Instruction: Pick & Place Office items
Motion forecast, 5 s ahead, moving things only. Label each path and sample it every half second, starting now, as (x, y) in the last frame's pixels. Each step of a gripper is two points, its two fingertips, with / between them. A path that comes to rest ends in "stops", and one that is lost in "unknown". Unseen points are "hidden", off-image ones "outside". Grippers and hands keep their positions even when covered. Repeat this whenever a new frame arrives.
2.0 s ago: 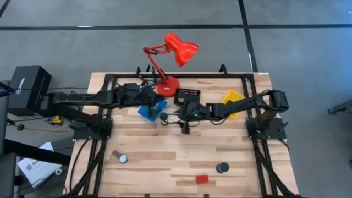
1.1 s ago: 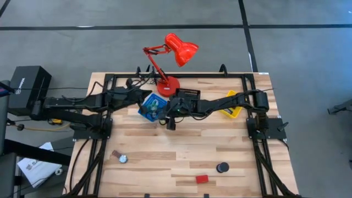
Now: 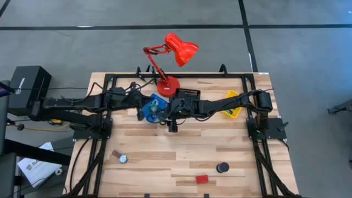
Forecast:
green bottle with black cap: (162, 118) (162, 118) (162, 118) (162, 118) (162, 118) (162, 118) (162, 117) (167, 114) (190, 101) (201, 98) (195, 95)
robot's right gripper: (161, 120)/(161, 111) (160, 120)/(161, 110) (158, 118)/(160, 109) (158, 118)/(160, 109) (158, 119)/(160, 110) (160, 121)/(161, 113) (158, 119)/(159, 112) (160, 118)/(161, 111) (184, 105)/(186, 97) (196, 98)/(199, 91) (189, 94)/(192, 88)

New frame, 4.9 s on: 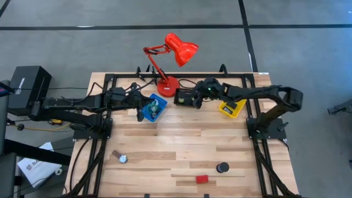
robot's left gripper: (154, 99)/(154, 100) (155, 99)/(155, 99) (155, 99)/(155, 99) (155, 99)/(155, 99) (162, 109)/(162, 109) (166, 128)/(166, 128) (164, 137)/(164, 137) (162, 143)/(162, 143) stops
robot's right gripper: (190, 94)/(194, 89) (189, 93)/(193, 87) (194, 91)/(198, 84) (200, 112)/(202, 104) (195, 148)/(194, 139) (194, 178)/(191, 168) (200, 184)/(199, 174) (200, 185)/(200, 175) (201, 184)/(200, 175) (200, 181)/(199, 175) (198, 175)/(198, 169)

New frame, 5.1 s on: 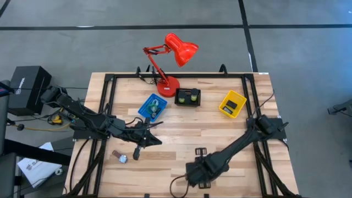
robot's left gripper: (162, 143)/(162, 143) (160, 147)/(160, 147) (159, 149)/(159, 149) (160, 147)/(160, 147) (160, 147)/(160, 147) (160, 147)/(160, 147) (160, 147)/(160, 147) (161, 143)/(161, 143) (161, 141)/(161, 141) (164, 130)/(164, 135) (148, 138)/(148, 143)
robot's right gripper: (199, 171)/(198, 165) (207, 128)/(208, 122) (224, 108)/(227, 104) (228, 105)/(231, 102) (228, 109)/(232, 105) (229, 108)/(233, 104) (233, 110)/(238, 106) (223, 116)/(226, 112) (219, 140)/(219, 134) (209, 147)/(207, 140) (205, 136)/(203, 129)

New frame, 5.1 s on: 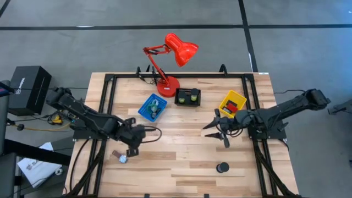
wristwatch with brown strap: (120, 157) (120, 157) (120, 157) (125, 153) (140, 136) (150, 116) (152, 111) (151, 112) (151, 113) hidden hidden
robot's left gripper: (141, 137)/(141, 142) (120, 144)/(120, 152) (117, 150)/(116, 158) (118, 151)/(117, 153) (142, 139)/(142, 139) (149, 113)/(149, 113) (145, 111)/(146, 112) (146, 109)/(148, 114) (153, 105)/(156, 111) (157, 107)/(160, 111) (162, 113)/(164, 117)
robot's right gripper: (205, 136)/(203, 129) (205, 135)/(203, 129) (205, 135)/(203, 129) (205, 135)/(203, 129) (205, 135)/(203, 129) (205, 136)/(203, 129) (205, 136)/(204, 130) (200, 138)/(198, 132) (194, 142)/(192, 135) (205, 148)/(200, 139) (218, 151)/(213, 143)

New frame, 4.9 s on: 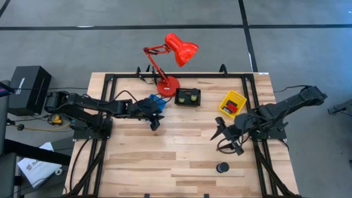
robot's left gripper: (162, 112)/(164, 116) (165, 112)/(167, 116) (167, 113)/(169, 117) stops
robot's right gripper: (217, 150)/(211, 141) (226, 160)/(219, 152) (227, 163)/(220, 154) (226, 169)/(219, 162) (226, 174)/(219, 167) (228, 177)/(220, 170) (227, 175)/(220, 168) (220, 175)/(213, 167) (216, 172)/(209, 163) (224, 174)/(218, 164) (228, 170)/(222, 160)

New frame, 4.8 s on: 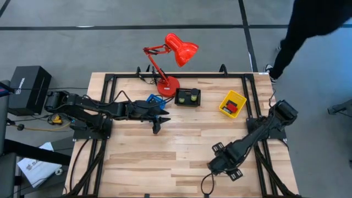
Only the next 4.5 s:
robot's right gripper: (228, 170)/(222, 160) (228, 170)/(223, 161) (226, 169)/(222, 161) (220, 166)/(217, 158) (208, 143)/(205, 136) (198, 107)/(197, 100) (193, 97)/(193, 90) (192, 102)/(191, 96) (191, 102)/(190, 94) (191, 101)/(190, 93)

